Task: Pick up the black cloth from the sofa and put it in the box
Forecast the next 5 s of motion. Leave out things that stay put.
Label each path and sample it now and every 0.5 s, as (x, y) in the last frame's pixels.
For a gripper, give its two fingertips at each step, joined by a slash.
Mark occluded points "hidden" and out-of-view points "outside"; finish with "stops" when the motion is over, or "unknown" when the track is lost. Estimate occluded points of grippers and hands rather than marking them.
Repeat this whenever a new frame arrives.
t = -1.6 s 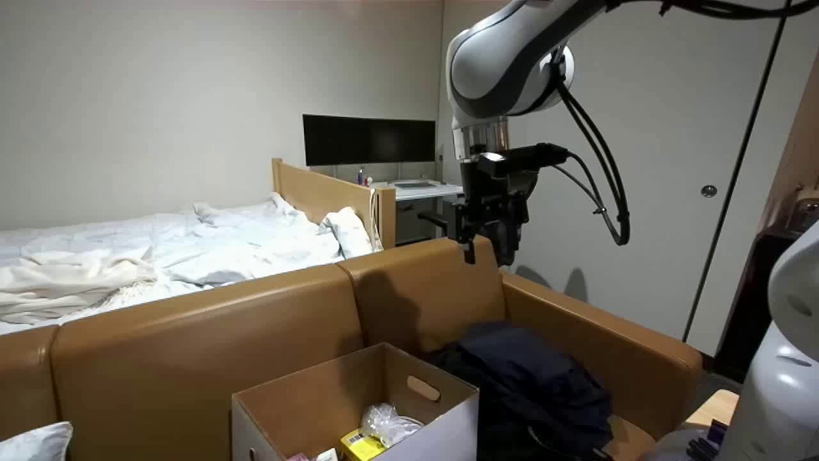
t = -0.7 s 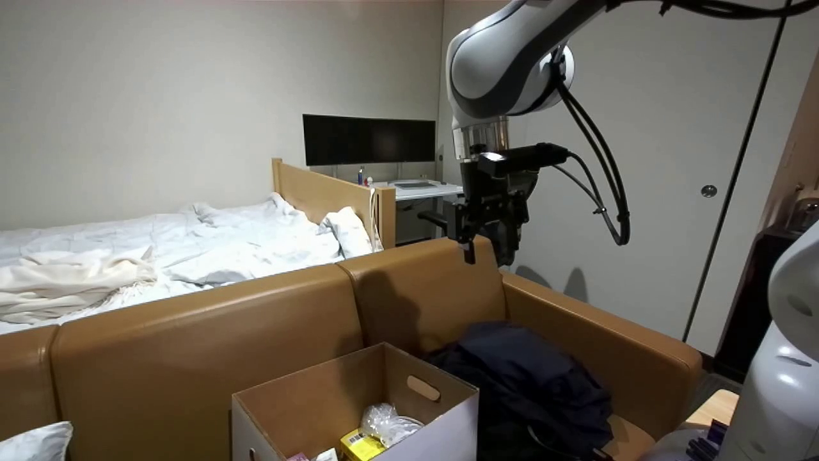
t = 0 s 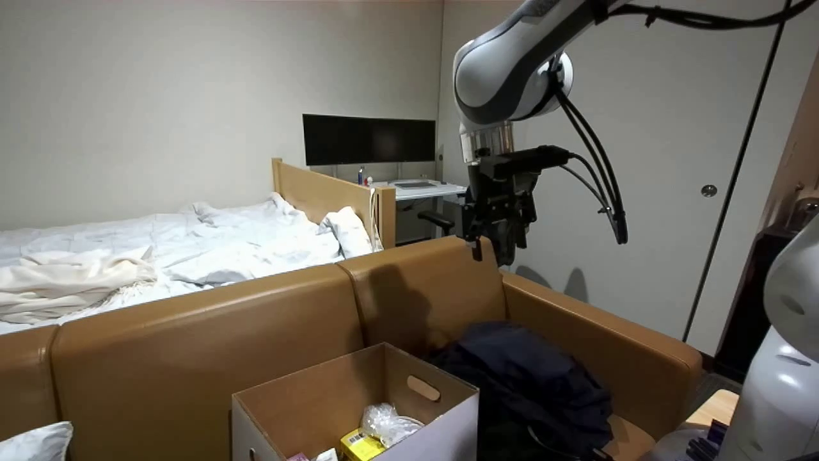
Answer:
gripper: (520, 248)/(480, 260) (541, 249)/(500, 257) (545, 255)/(505, 262) (539, 256)/(499, 261) (534, 257)/(497, 262) (546, 275)/(511, 280) (548, 278)/(512, 283) (545, 284)/(510, 289) (543, 305)/(510, 309) stops

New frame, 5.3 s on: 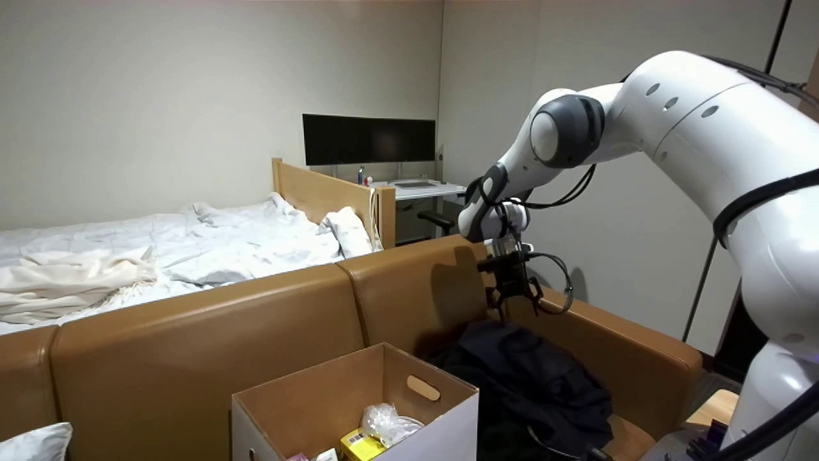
gripper: (537, 315)/(506, 321) (539, 337)/(509, 344) (541, 343)/(512, 354) (544, 339)/(515, 354) (530, 324)/(502, 334) (517, 321)/(490, 325) (523, 329)/(494, 333) (528, 331)/(499, 336) stops

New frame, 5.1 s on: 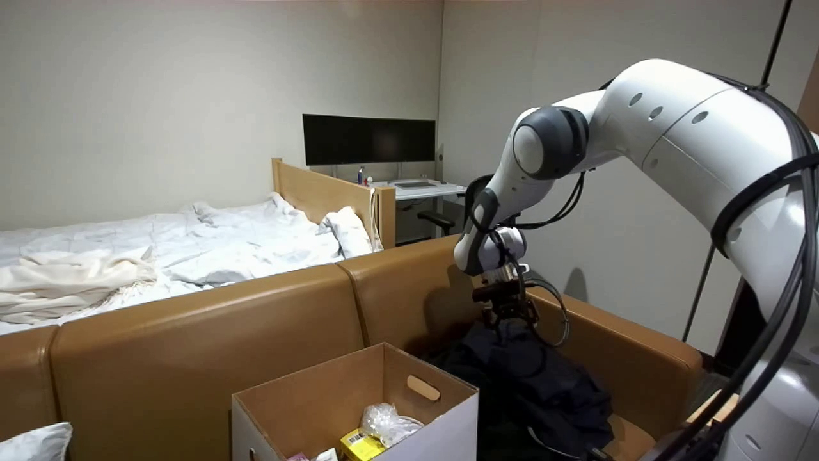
black cloth with white stripes: (532, 382) (532, 382) (532, 383) (532, 383) (532, 382) (534, 377) (540, 371) (535, 343) (514, 315) (485, 292) (442, 310)
gripper: (533, 337)/(503, 341) (544, 351)/(512, 354) (543, 356)/(518, 359) (535, 359)/(526, 360) (523, 346)/(523, 346) (522, 311)/(522, 311) (528, 277)/(528, 277) (536, 215)/(536, 215) (528, 129)/(527, 129) (502, 88)/(501, 88) (428, 101)/(427, 101)

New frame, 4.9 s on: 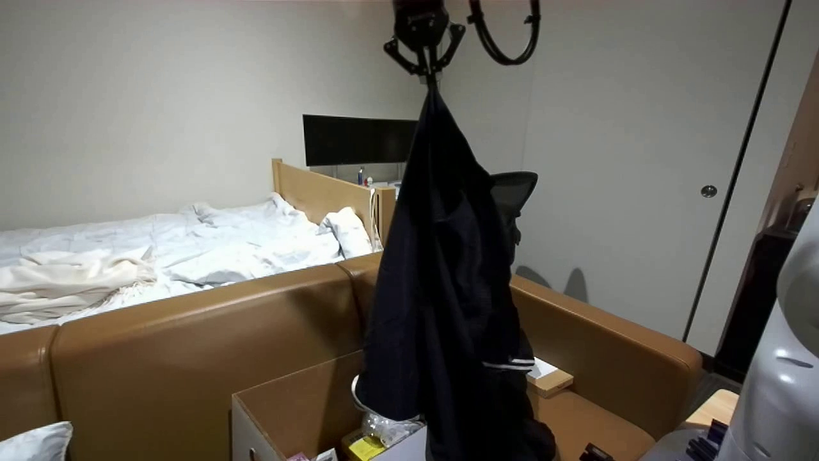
black cloth with white stripes: (447, 307) (414, 328) (404, 350) (404, 369) (405, 384) (406, 391) stops
gripper: (437, 98)/(437, 98) (387, 118)/(386, 119) (376, 176)/(375, 176) (388, 232)/(388, 232) (397, 279)/(396, 279) (403, 312)/(403, 312) (415, 326)/(415, 326) (421, 327)/(413, 336) (421, 311)/(400, 334) (416, 265)/(387, 290) (451, 238)/(421, 259)

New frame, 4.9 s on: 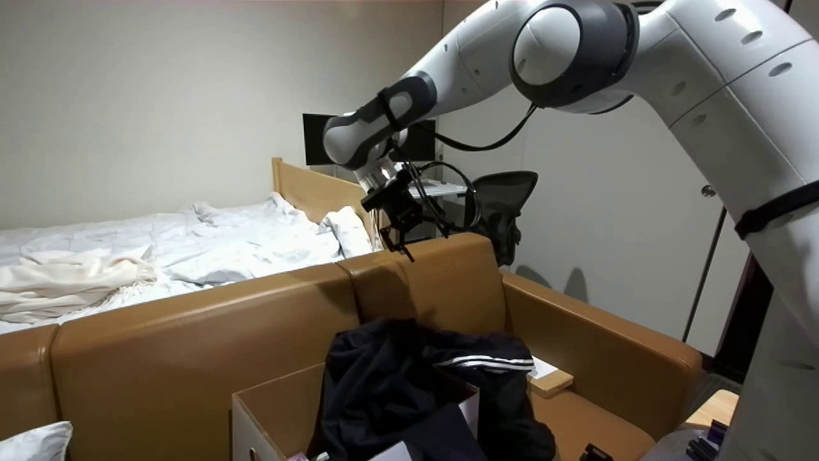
gripper: (445, 238)/(415, 260) (467, 262)/(436, 275) (488, 285)/(457, 294) (521, 294)/(490, 302) (519, 299)/(488, 305) (511, 312)/(481, 318) (510, 328)/(482, 336) (513, 341)/(486, 352) (510, 346)/(484, 357) (510, 344)/(482, 352) (507, 342)/(479, 345)

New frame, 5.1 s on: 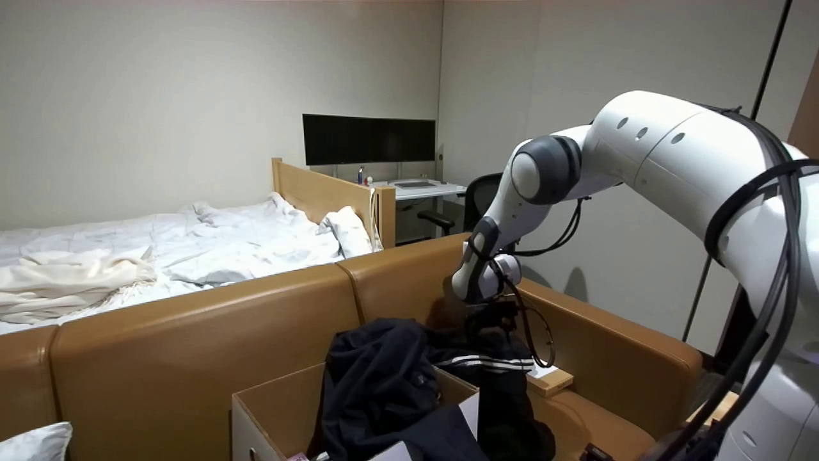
gripper: (507, 341)/(479, 344) (504, 332)/(476, 332) (500, 329)/(471, 329) (496, 331)/(467, 331) (497, 328)/(468, 327) (499, 338)/(471, 338) (496, 341)/(468, 342) (492, 340)/(468, 342) (484, 342)/(474, 343) (480, 340)/(480, 340) (473, 313)/(473, 313)

